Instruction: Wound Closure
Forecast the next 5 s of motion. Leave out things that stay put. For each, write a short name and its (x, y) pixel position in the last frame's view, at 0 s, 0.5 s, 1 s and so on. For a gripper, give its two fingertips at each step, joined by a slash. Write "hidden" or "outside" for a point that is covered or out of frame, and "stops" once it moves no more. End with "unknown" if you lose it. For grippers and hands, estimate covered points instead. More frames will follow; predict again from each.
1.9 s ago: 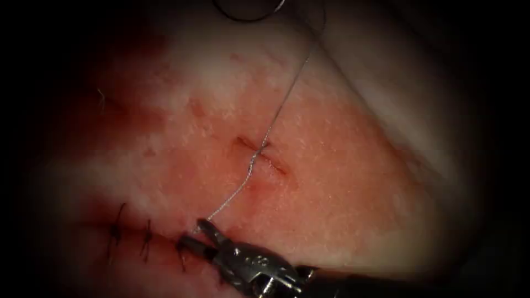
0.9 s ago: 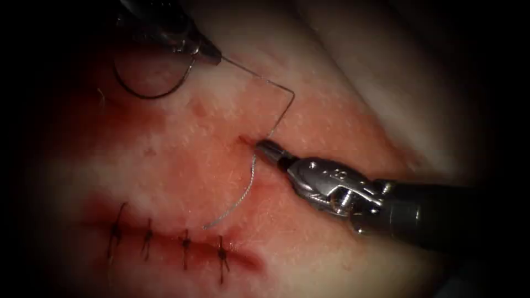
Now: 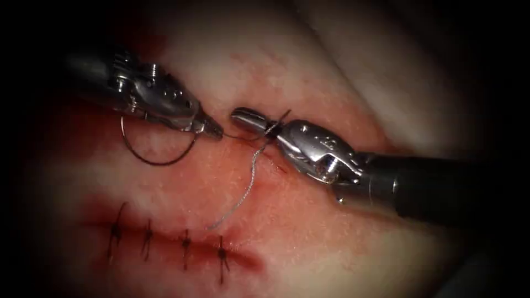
curved suture needle: (157, 150) (164, 143) (169, 143) (165, 146) (157, 149) (142, 157) hidden hidden hidden hidden hidden
grey braided suture thread: (255, 161) (253, 164) (254, 167) (250, 173) (249, 174) (252, 169) (241, 179) (225, 193) (215, 196) stops
left gripper: (223, 132)/(220, 138) (231, 126)/(229, 132) (235, 135)/(232, 141) (232, 138)/(229, 143) (225, 143)/(222, 148) (210, 151)/(206, 156) (171, 182)/(167, 188) (132, 221)/(128, 228) (117, 250)/(114, 256) (113, 263)/(110, 270) (112, 263)/(109, 270)
right gripper: (234, 110)/(231, 118) (216, 142)/(215, 149) (222, 174)/(222, 181) (210, 196)/(223, 224) (212, 206)/(228, 233) (229, 196)/(236, 208) (252, 182)/(255, 187) (273, 164)/(275, 170) (286, 145)/(287, 151) (296, 126)/(297, 133) (300, 117)/(301, 123)

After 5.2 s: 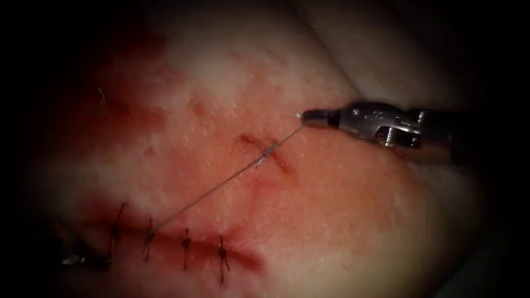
curved suture needle: hidden (63, 187) (102, 161) (141, 134) (181, 108) (200, 121) (202, 129) (205, 137) (207, 143) (212, 141) (215, 140)
grey braided suture thread: (213, 192) (238, 158) (250, 150) (263, 143) (276, 135) (283, 134) (285, 137) (286, 140) stops
left gripper: (111, 262)/(108, 269) (132, 173)/(128, 183) (169, 149)/(165, 158) (207, 124)/(203, 133) (244, 100)/(241, 108) (264, 117)/(261, 123) (268, 126)/(265, 132) (271, 136)/(269, 140) (275, 143)/(272, 147) (279, 142)/(275, 147) (280, 140)/(277, 147)
right gripper: (301, 115)/(302, 122) (334, 80)/(321, 113) (311, 88)/(302, 112) (289, 96)/(283, 111) (267, 103)/(264, 110) (272, 120)/(269, 127) (275, 121)/(272, 127) (277, 121)/(275, 128) (280, 121)/(278, 128) (285, 121)/(283, 127) (287, 114)/(284, 120)

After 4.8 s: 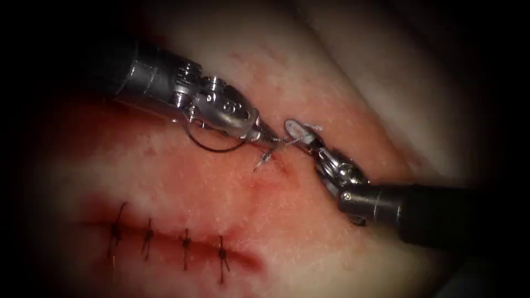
curved suture needle: (215, 140) (214, 139) (211, 128) (223, 80) (238, 54) (253, 41) (267, 32) (275, 26) (279, 25) (262, 19) (230, 13)
grey braided suture thread: (288, 142) (287, 140) (285, 137) (277, 128) (279, 125) (281, 117) (283, 113) (284, 112) (283, 115) (280, 117) (274, 118)
left gripper: (281, 141)/(277, 147) (278, 139)/(275, 146) (275, 127)/(271, 133) (285, 78)/(281, 84) (299, 51)/(295, 56) (312, 37)/(308, 42) (324, 28)/(319, 33) (330, 26)/(325, 31) (331, 27)/(327, 33) (319, 15)/(315, 20) (292, 2)/(288, 6)
right gripper: (288, 120)/(286, 127) (287, 109)/(284, 115) (288, 115)/(284, 120) (267, 136)/(263, 142) (250, 160)/(244, 166) (240, 170)/(234, 175) (240, 171)/(235, 175) (240, 169)/(234, 174) (233, 174)/(224, 184) (237, 182)/(213, 210) (269, 157)/(245, 186)

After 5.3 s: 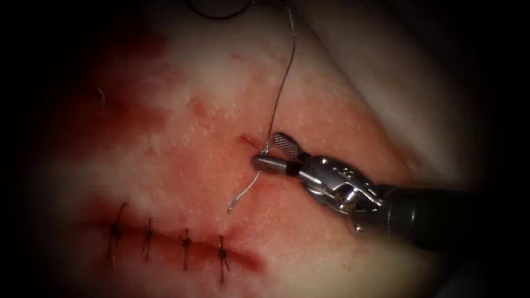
curved suture needle: (220, 11) (216, 10) (218, 11) (220, 12) (228, 18) (246, 44) (252, 55) (253, 61) (250, 74) (242, 93) (238, 104)
grey braided suture thread: (272, 118) (273, 112) (291, 100) (309, 89) (326, 87) (335, 101) (334, 81) (331, 52) (311, 86) (280, 163) (262, 209)
left gripper: (282, 0)/(277, 2) outside outside (293, 3)/(288, 9) (300, 9)/(295, 14) (310, 40)/(305, 46) (294, 39)/(290, 45) (272, 30)/(268, 35) (237, 34)/(232, 46) (194, 48)/(188, 69) (185, 67)/(175, 95)
right gripper: (275, 134)/(252, 161) (267, 112)/(242, 136) (253, 108)/(237, 124) (240, 104)/(233, 112) (265, 100)/(246, 122) (374, 102)/(355, 124) (398, 102)/(378, 122) (395, 101)/(374, 121) (381, 107)/(361, 130) (359, 119)/(342, 146) (347, 128)/(331, 156)

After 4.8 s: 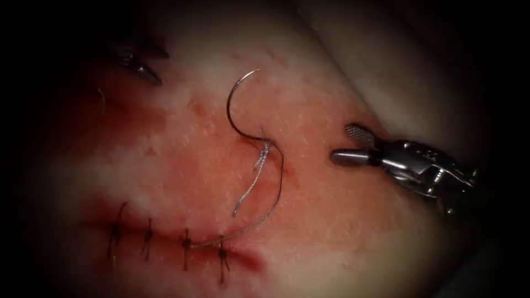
curved suture needle: (238, 104) (238, 104) (238, 103) (238, 104) (234, 108) (234, 108) (234, 108) (230, 81) (226, 48) (222, 23) (221, 30)
grey braided suture thread: (262, 209) (262, 209) (262, 209) (260, 209) (254, 209) (255, 209) (256, 210) (271, 160) (290, 97) (305, 48) (308, 53)
left gripper: (168, 56)/(161, 84) (210, 82)/(197, 113) (236, 113)/(218, 138) (240, 123)/(230, 135) (229, 120)/(226, 125) (233, 118)/(224, 131) (236, 116)/(223, 136) (235, 92)/(224, 108) (233, 61)/(226, 72) (232, 35)/(228, 44) (231, 30)/(225, 51)

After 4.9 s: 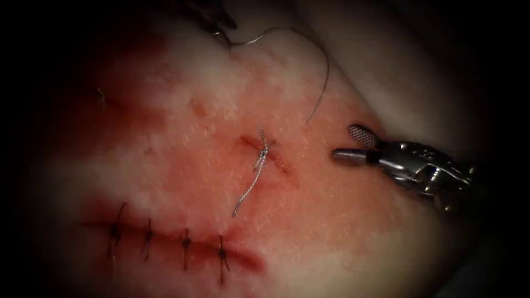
left gripper: (236, 27)/(230, 46) (210, 39)/(205, 67) (206, 112)/(190, 145) (231, 176)/(210, 202) (233, 184)/(219, 202) (236, 191)/(227, 203) (238, 195)/(234, 201) (242, 188)/(237, 194) (246, 188)/(241, 194) (247, 189)/(242, 195) (228, 185)/(223, 193)
right gripper: (349, 127)/(331, 154) (349, 127)/(330, 154) (349, 127)/(330, 154) (349, 127)/(330, 154) (325, 131)/(310, 163) (302, 135)/(289, 172) (277, 139)/(267, 180) (247, 143)/(242, 184) (224, 141)/(225, 179) (214, 149)/(217, 165) (230, 132)/(226, 166)

